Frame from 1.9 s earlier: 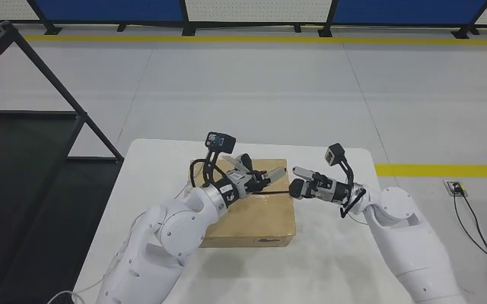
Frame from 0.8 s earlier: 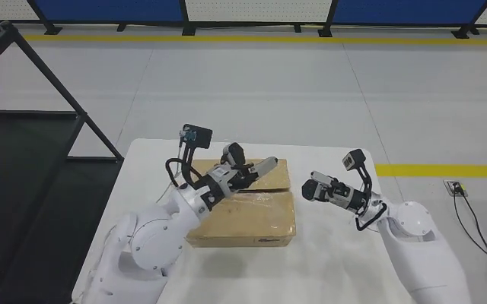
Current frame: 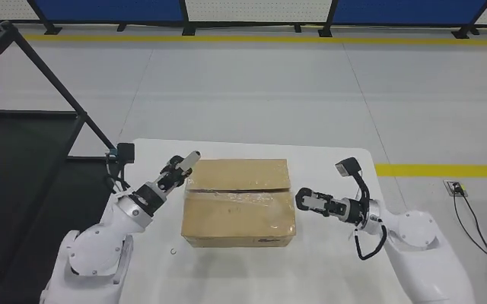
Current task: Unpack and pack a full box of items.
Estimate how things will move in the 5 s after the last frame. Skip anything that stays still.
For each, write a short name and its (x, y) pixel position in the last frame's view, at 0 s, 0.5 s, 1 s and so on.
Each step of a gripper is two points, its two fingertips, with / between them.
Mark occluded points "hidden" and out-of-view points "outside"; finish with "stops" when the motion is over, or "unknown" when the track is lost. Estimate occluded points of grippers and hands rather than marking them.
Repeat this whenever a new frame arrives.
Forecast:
robot's left gripper: (184, 161)/(198, 153) (189, 172)/(198, 161) (192, 178)/(193, 167) (195, 182)/(197, 168) stops
robot's right gripper: (304, 200)/(297, 196) (299, 219)/(295, 203) (286, 247)/(297, 209) (271, 262)/(291, 213) (267, 237)/(305, 199) (264, 236)/(301, 198) (263, 228)/(300, 193) (268, 220)/(308, 188) (266, 221)/(303, 188) (275, 205)/(318, 177) (294, 193)/(337, 172)

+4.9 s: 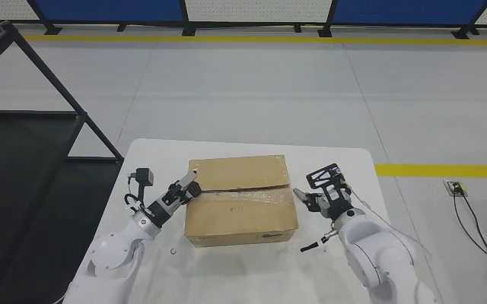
robot's right gripper: (292, 191)/(338, 171) (298, 212)/(319, 184) (303, 206)/(319, 191) (291, 200)/(308, 193) (291, 191)/(291, 190) (278, 184)/(278, 184) (268, 182)/(268, 182) (264, 182)/(264, 182) (261, 185)/(261, 185) (259, 189)/(259, 189) (262, 185)/(262, 185)

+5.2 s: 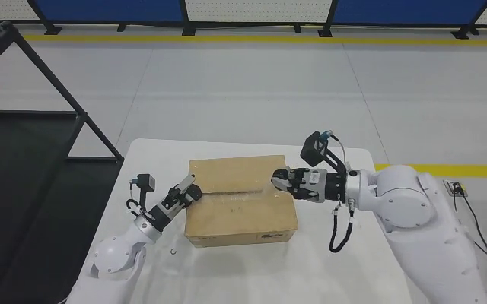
robot's right gripper: (270, 180)/(270, 180) (292, 180)/(292, 180) (296, 184)/(297, 183) (292, 183)/(292, 182) (291, 170)/(291, 170) (295, 176)/(295, 175) (298, 179)/(298, 179) (299, 183)/(299, 182) (297, 187)/(302, 183) (294, 188)/(320, 170) (292, 193)/(306, 172)

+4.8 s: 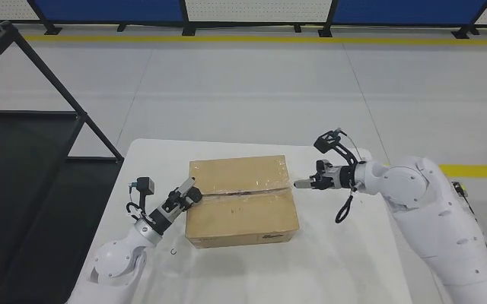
robot's left gripper: (197, 192)/(193, 178) (196, 191)/(192, 178) (191, 188)/(185, 176) (183, 185)/(173, 175) (179, 187)/(168, 177) (177, 186)/(165, 177) (173, 187)/(160, 178) (165, 191)/(149, 183) (155, 192)/(135, 187) (151, 192)/(132, 187) (141, 194)/(118, 190)
robot's right gripper: (294, 185)/(319, 167) (292, 215)/(296, 187) (276, 202)/(285, 183) (268, 195)/(275, 186) (262, 173)/(277, 183) (256, 175)/(273, 185) (238, 184)/(259, 190) (220, 182)/(242, 190) (209, 182)/(231, 191) (205, 183)/(225, 194) (189, 181)/(212, 193)

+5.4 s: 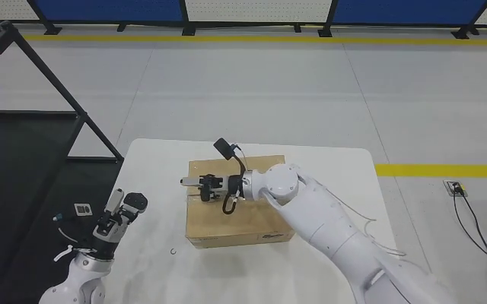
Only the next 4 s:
robot's left gripper: (141, 195)/(117, 191) (149, 192)/(129, 187) (162, 189)/(147, 182) (164, 187)/(149, 180) (166, 185)/(152, 178) (169, 186)/(157, 178) (169, 186)/(156, 179) stops
robot's right gripper: (182, 180)/(204, 192) (200, 182)/(218, 193) (236, 178)/(247, 189) (268, 175)/(276, 190) (291, 172)/(291, 189) (301, 168)/(295, 184) (289, 167)/(288, 185) (299, 164)/(293, 181) (295, 161)/(290, 180)

